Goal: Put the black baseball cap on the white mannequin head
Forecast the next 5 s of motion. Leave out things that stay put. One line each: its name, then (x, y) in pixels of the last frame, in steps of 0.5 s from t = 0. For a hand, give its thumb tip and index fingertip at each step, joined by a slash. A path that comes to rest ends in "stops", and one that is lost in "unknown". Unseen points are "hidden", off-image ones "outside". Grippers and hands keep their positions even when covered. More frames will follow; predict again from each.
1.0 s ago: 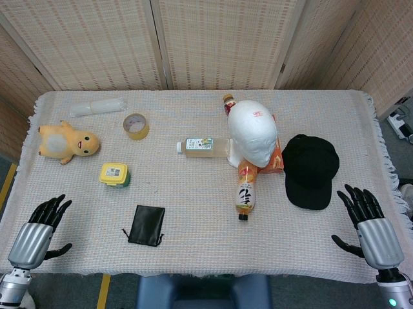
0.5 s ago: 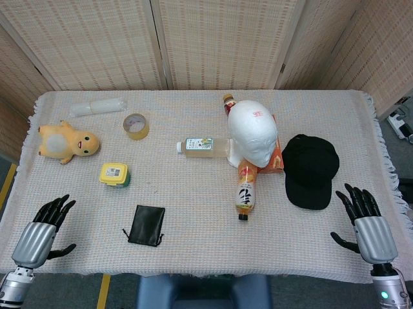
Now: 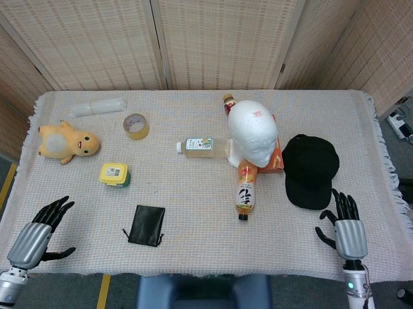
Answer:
black baseball cap: (310, 171) (310, 171) (310, 171) (310, 171) (310, 167) (322, 152) (330, 140) (352, 123) (310, 108) (267, 107) (251, 130)
left robot hand: (75, 248)/(74, 202) (76, 250)/(77, 204) (75, 247)/(75, 201) (75, 246)/(75, 201) (74, 244)/(73, 199) (71, 242)/(68, 197) (70, 243)/(68, 198) (70, 242)/(68, 198) (70, 239)/(66, 196) (68, 238)/(63, 194) (68, 240)/(63, 194)
right robot hand: (316, 228)/(321, 218) (310, 218)/(320, 208) (305, 214)/(314, 203) (306, 207)/(315, 196) (310, 200)/(315, 191) (334, 182)/(337, 178) (351, 167)/(353, 163) (358, 140)/(365, 133) (318, 111)/(329, 98) (261, 119)/(266, 105) (232, 149)/(233, 135)

